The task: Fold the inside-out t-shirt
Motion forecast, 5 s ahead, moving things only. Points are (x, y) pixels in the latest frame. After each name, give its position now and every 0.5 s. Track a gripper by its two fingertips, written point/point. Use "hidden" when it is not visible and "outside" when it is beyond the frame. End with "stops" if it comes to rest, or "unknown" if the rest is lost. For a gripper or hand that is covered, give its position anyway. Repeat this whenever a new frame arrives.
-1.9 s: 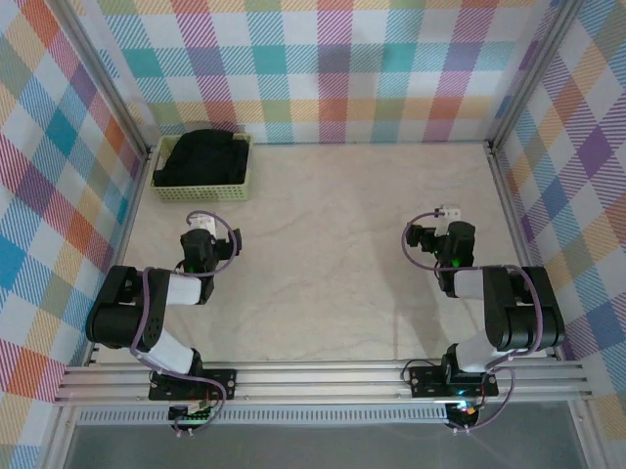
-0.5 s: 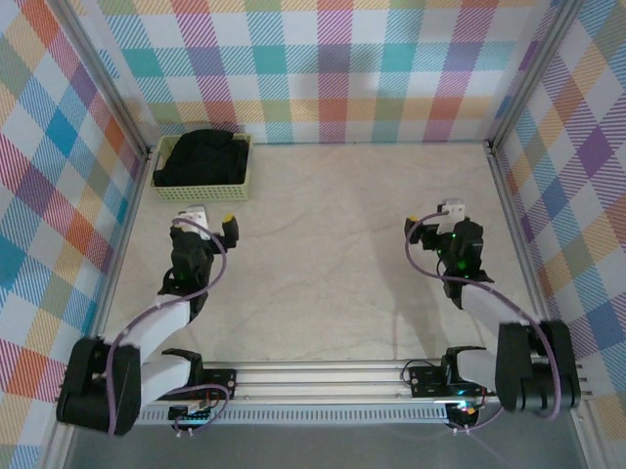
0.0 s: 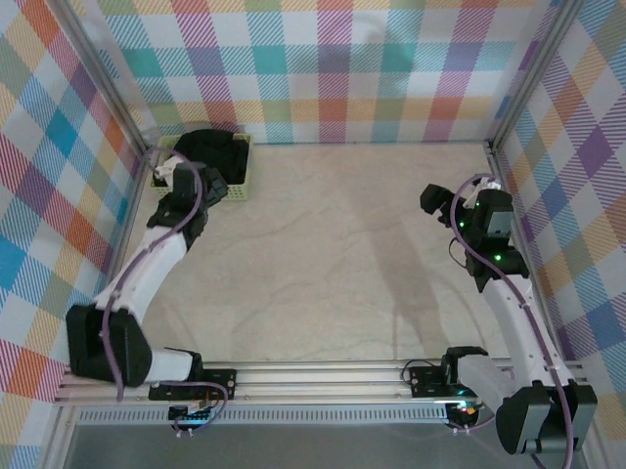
black t-shirt: (203, 160) (203, 160) (206, 159) (208, 155) (200, 117) (233, 98) (321, 151) (339, 234) (342, 250) stops
robot's left gripper: (177, 198)/(209, 178) (185, 174)/(213, 157) (203, 181)/(226, 167) (215, 171)/(217, 170) (193, 118)/(196, 115) (206, 50)/(210, 47) (324, 136)/(328, 135) (309, 227)/(334, 226) (290, 266)/(319, 269) (312, 265)/(341, 266) (302, 266)/(314, 264)
robot's right gripper: (430, 189)/(460, 203) (413, 208)/(442, 221) (410, 212)/(439, 226) (410, 215)/(439, 228) (411, 217)/(439, 230) (411, 217)/(440, 230) (410, 221)/(438, 235) (398, 226)/(426, 239) (381, 253)/(410, 260) (382, 261)/(405, 268) (385, 262)/(405, 268)

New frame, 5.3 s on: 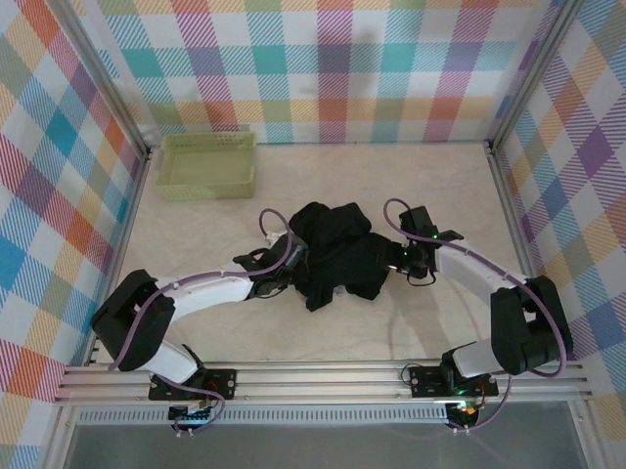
black t-shirt: (337, 253) (337, 253) (342, 246) (349, 245) (347, 261) (345, 262) (341, 256) (330, 231) (328, 220) (342, 256) (341, 256)
robot's left gripper: (293, 267)/(300, 266) (294, 265)/(295, 265) (281, 249)/(281, 249) (239, 204)/(239, 204) (231, 246)/(231, 246) (232, 261)/(232, 261) (235, 259)/(235, 258) (206, 192)/(207, 191) (158, 174)/(158, 173) (239, 163)/(239, 163) (249, 172)/(263, 160)
robot's right gripper: (383, 263)/(402, 268) (376, 273)/(389, 277) (398, 256)/(398, 256) (449, 195)/(450, 195) (393, 239)/(394, 239) (386, 241)/(403, 245) (393, 245)/(395, 246) (453, 174)/(454, 174) (556, 164)/(557, 164) (432, 131)/(432, 131) (396, 139)/(417, 145)

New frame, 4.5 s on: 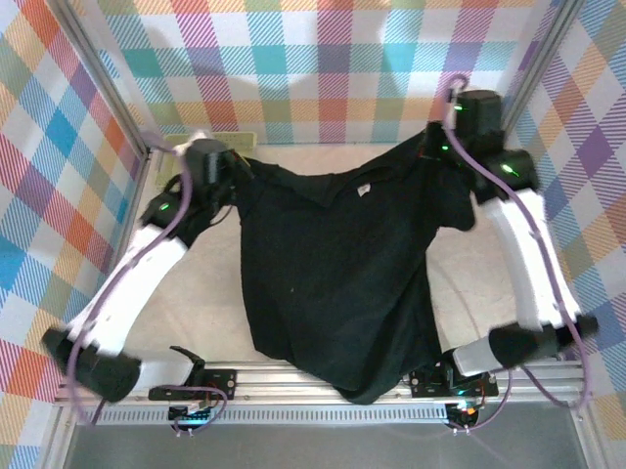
black t-shirt: (342, 256) (341, 256) (340, 255) (339, 255) (339, 254) (338, 253) (339, 253) (339, 254) (341, 250) (346, 232) (346, 232)
robot's left gripper: (238, 162)/(238, 162) (249, 173)/(262, 161) (265, 177)/(288, 165) (308, 204)/(323, 199) (316, 181)/(328, 176) (295, 171)/(308, 163) (287, 178)/(308, 171) (274, 265)/(301, 267) (283, 261)/(305, 260) (281, 234)/(306, 234) (258, 265)/(287, 268)
robot's right gripper: (433, 130)/(434, 131) (397, 140)/(417, 145) (397, 162)/(423, 170) (382, 203)/(402, 214) (384, 235)/(404, 248) (387, 256)/(408, 270) (408, 262)/(430, 279) (380, 267)/(406, 274) (384, 274)/(408, 285) (390, 252)/(414, 264) (375, 303)/(397, 302)

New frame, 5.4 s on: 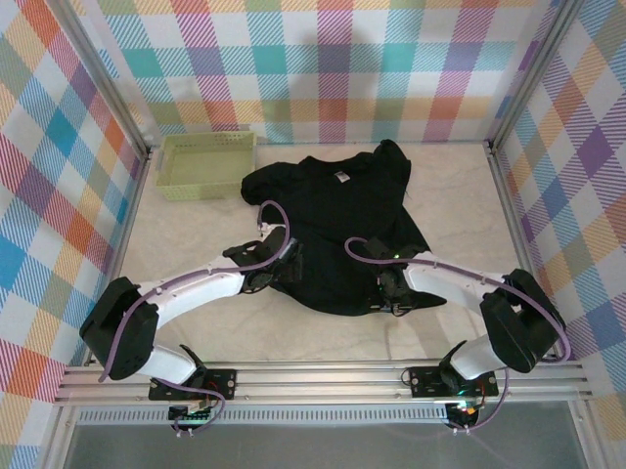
black t-shirt: (346, 232) (346, 231) (345, 229) (345, 227) (345, 226) (346, 226) (346, 226) (346, 225) (346, 224) (348, 220) (351, 215)
robot's left gripper: (265, 261)/(294, 263) (271, 260)/(302, 265) (306, 264)/(338, 283) (337, 263)/(363, 284) (354, 248)/(354, 248) (357, 234)/(357, 234) (356, 230)/(357, 230) (361, 224)/(362, 224) (362, 216)/(363, 216) (363, 212)/(363, 212) (376, 197)/(376, 197)
robot's right gripper: (375, 309)/(390, 308) (384, 308)/(386, 308) (385, 286)/(387, 286) (389, 268)/(391, 268) (387, 264)/(402, 266) (358, 291)/(381, 287) (341, 298)/(364, 288) (336, 283)/(362, 275) (342, 249)/(369, 246) (351, 231)/(377, 230) (338, 203)/(366, 204)

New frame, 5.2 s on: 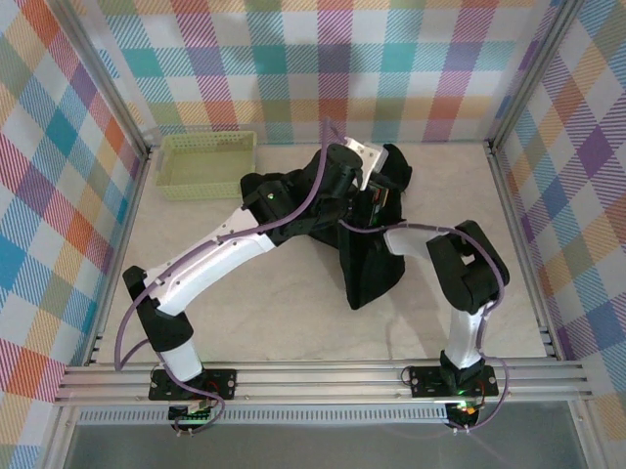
black t-shirt: (352, 213) (364, 215) (370, 223) (356, 216) (343, 209) (344, 222) (349, 241) (354, 250) (358, 257) (362, 250) (366, 251)
robot's left gripper: (383, 193)/(384, 193) (398, 198)/(399, 198) (410, 189)/(410, 189) (397, 175)/(398, 175) (304, 123)/(305, 123) (296, 160)/(296, 160) (286, 188)/(286, 188) (283, 221)/(284, 221) (286, 218)/(306, 217) (334, 228)/(358, 226) (343, 238)/(369, 236)
robot's right gripper: (334, 193)/(362, 197) (337, 188)/(362, 197) (334, 188)/(361, 197) (337, 192)/(358, 198) (353, 221)/(354, 221) (341, 224)/(341, 224) (348, 232)/(349, 232) (368, 218)/(369, 218) (364, 226)/(365, 226) (367, 211)/(368, 210) (371, 215)/(371, 215)

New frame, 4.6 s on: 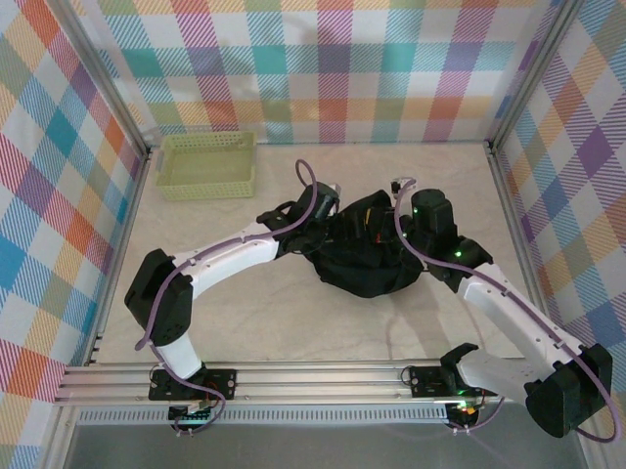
black t-shirt: (363, 248) (367, 252) (370, 253) (365, 236) (360, 219) (357, 233) (355, 246) (359, 245) (365, 242) (371, 254) (375, 261)
robot's left gripper: (336, 228)/(360, 225) (344, 238)/(369, 237) (326, 255)/(346, 255) (342, 242)/(369, 243) (315, 219)/(316, 219) (295, 211)/(295, 211) (299, 261)/(300, 261) (301, 258)/(303, 257) (298, 248)/(300, 248) (286, 240)/(301, 239) (353, 254)/(380, 266)
robot's right gripper: (368, 213)/(369, 213) (371, 216)/(372, 215) (378, 217)/(379, 217) (377, 219)/(378, 219) (409, 180)/(410, 180) (427, 198)/(427, 198) (401, 255)/(418, 264) (381, 247)/(397, 251) (397, 214)/(398, 214) (403, 247)/(404, 247) (398, 238)/(398, 238)

